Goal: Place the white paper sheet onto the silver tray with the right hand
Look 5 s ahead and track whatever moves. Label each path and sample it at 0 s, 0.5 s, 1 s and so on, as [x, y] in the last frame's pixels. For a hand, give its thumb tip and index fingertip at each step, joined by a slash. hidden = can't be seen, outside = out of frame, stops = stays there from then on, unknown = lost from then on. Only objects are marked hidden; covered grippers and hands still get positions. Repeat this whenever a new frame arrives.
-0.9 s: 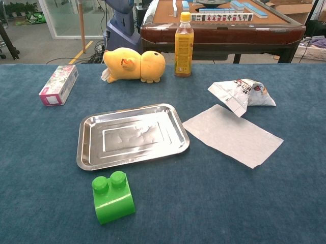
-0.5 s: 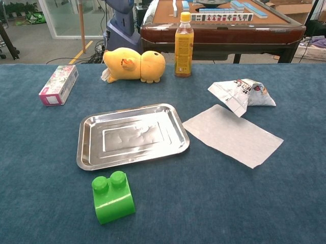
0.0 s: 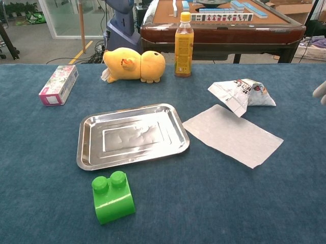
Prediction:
white paper sheet: [233, 134] [233, 134] [233, 134] [233, 134] [231, 133] [231, 130] [225, 119] [201, 80] [140, 93] [134, 117] [137, 129]
right robot hand: [325, 140]/[313, 96] [286, 156]/[266, 129] [265, 169]/[246, 139] [252, 170]/[235, 141] [246, 173]/[229, 145] [236, 157]/[229, 144] [233, 137]/[233, 133] [212, 76]/[211, 72] [160, 79]/[158, 75] [155, 107]/[154, 104] [162, 124]/[162, 123]

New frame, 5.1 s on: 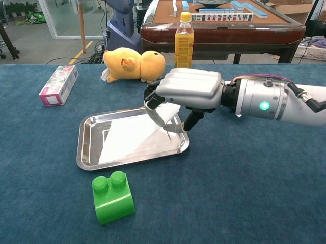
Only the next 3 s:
right robot hand: [164, 127]/[164, 126] [174, 135]/[170, 127] [180, 134]/[157, 119] [176, 132]/[140, 107] [172, 134]/[131, 101] [181, 135]/[136, 99] [206, 118]/[165, 71]

